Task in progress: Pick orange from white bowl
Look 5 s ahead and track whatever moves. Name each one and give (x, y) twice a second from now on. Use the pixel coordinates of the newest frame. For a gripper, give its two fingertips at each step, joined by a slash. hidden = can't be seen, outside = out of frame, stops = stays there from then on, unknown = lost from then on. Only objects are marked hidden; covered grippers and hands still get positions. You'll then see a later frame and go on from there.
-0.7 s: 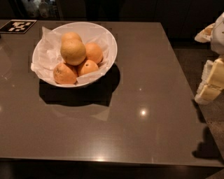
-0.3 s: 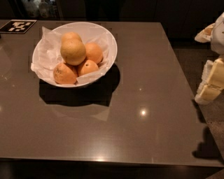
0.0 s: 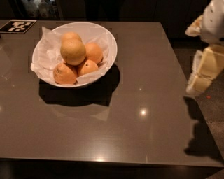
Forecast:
robot gripper: (190, 92)/(187, 33) (171, 78)/(164, 22) (155, 69)/(146, 13) (136, 64)/(128, 7) (107, 61)/(103, 6) (102, 57)/(99, 5) (91, 52)/(90, 6) (85, 53)/(84, 12) (79, 53)/(79, 18) (75, 58)/(75, 26) (74, 62)/(75, 34)

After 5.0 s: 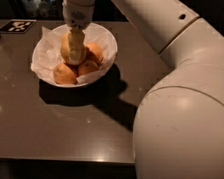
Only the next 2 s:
large yellowish orange: (73, 52) (73, 52) (72, 52) (73, 50) (76, 48)
robot gripper: (74, 62)/(75, 34) (74, 63)/(75, 40) (74, 63)/(74, 42) (74, 63)/(74, 41) (79, 63)/(78, 38)

